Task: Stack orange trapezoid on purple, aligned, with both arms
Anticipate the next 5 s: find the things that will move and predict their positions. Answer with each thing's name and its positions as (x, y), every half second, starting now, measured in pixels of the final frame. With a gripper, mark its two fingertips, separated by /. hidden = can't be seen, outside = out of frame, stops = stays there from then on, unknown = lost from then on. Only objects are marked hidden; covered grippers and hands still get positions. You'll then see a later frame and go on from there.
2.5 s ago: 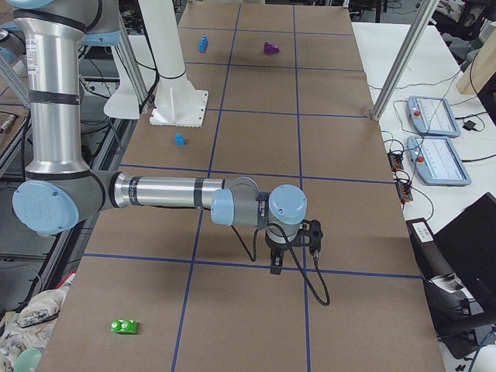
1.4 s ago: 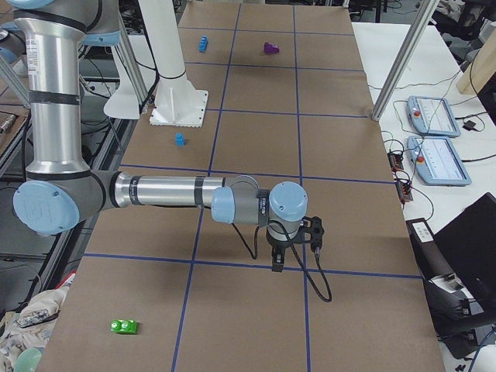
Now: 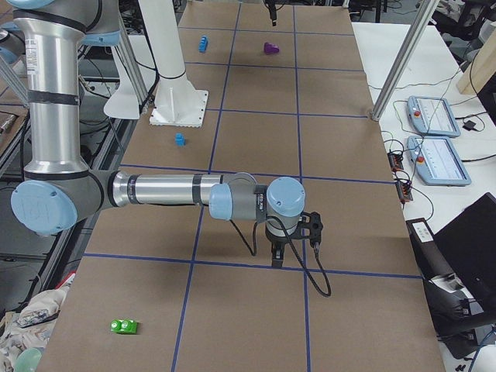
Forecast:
purple trapezoid block: (271, 49) (271, 49) (271, 49) (271, 49) (270, 48) (275, 62) (281, 77) (288, 93) (287, 102) (285, 110) (284, 112)
robot's left gripper: (271, 18)/(273, 25) (270, 31)/(271, 39) (270, 40)/(271, 48) (269, 45)/(270, 50) (268, 47)/(269, 50) (275, 50)/(275, 53) (284, 72)/(283, 76) (288, 91)/(286, 95) (286, 103)/(284, 107) (285, 107)/(282, 110) (285, 104)/(279, 112)
robot's right gripper: (277, 233)/(276, 261) (277, 232)/(276, 260) (277, 232)/(276, 260) (277, 233)/(276, 260) (283, 227)/(283, 255) (285, 220)/(286, 247) (286, 216)/(286, 243) (286, 213)/(286, 239) (287, 210)/(287, 236) (288, 207)/(288, 234) (288, 206)/(288, 232)

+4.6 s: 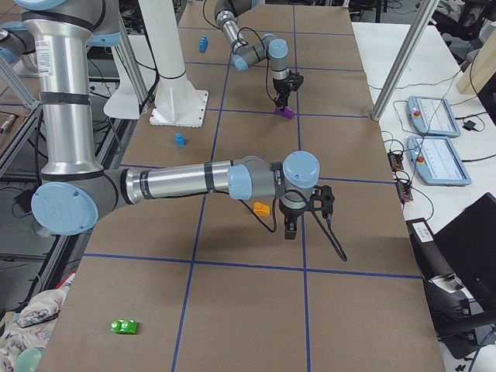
orange trapezoid block: (261, 209) (261, 209) (261, 209) (261, 209) (261, 209) (261, 209) (261, 208) (264, 201) (278, 168) (284, 130) (283, 106)
robot's left gripper: (285, 107)/(281, 111) (287, 102)/(280, 111) (294, 90)/(287, 101) (295, 66)/(289, 76) (295, 52)/(289, 61) (294, 49)/(289, 59) (293, 48)/(287, 58) (292, 48)/(286, 57) (293, 42)/(287, 51) (300, 22)/(293, 31) (300, 14)/(292, 23)
robot's right gripper: (288, 207)/(288, 233) (288, 204)/(288, 230) (288, 186)/(287, 208) (274, 186)/(274, 207) (263, 190)/(263, 209) (259, 199)/(259, 218) (258, 202)/(259, 219) (260, 201)/(260, 209) (273, 173)/(272, 180) (282, 128)/(281, 134) (279, 96)/(276, 100)

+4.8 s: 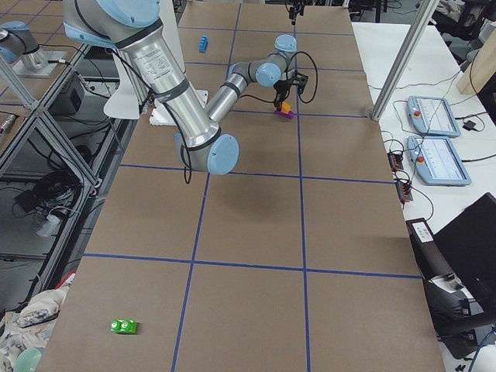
robot's right gripper: (281, 106)/(278, 111) (279, 93)/(276, 96) (281, 96)/(277, 99) (282, 97)/(278, 101) (283, 100)/(280, 103) (283, 97)/(279, 101) (282, 100)/(278, 103) (281, 102)/(277, 105) stops

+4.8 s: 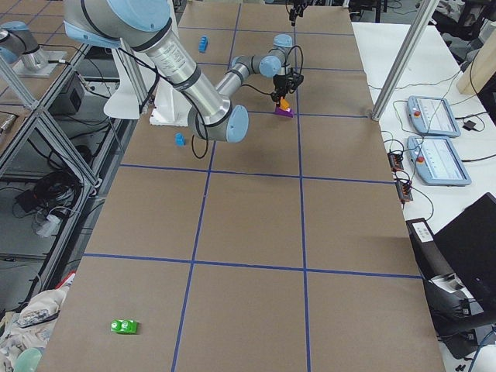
robot's left gripper: (299, 17)/(292, 25) (299, 17)/(292, 25) (299, 17)/(292, 26) (299, 17)/(292, 26) (300, 18)/(293, 27) (300, 18)/(293, 27) (300, 17)/(293, 26) (298, 5)/(291, 13) outside/(287, 5) outside outside
robot's right gripper: (281, 104)/(278, 107) (281, 104)/(277, 108) (281, 103)/(278, 107) (281, 103)/(278, 107) (280, 103)/(277, 107) (280, 102)/(277, 108) (288, 94)/(281, 105) (299, 109)/(294, 123) (306, 157)/(306, 174) (301, 197)/(305, 219) (293, 213)/(293, 238)

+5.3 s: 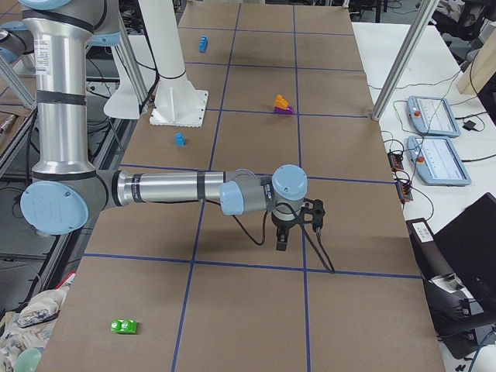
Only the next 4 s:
robot's right gripper: (283, 220)/(280, 246) (270, 231)/(267, 257) (266, 235)/(264, 261) (265, 240)/(265, 267) stops

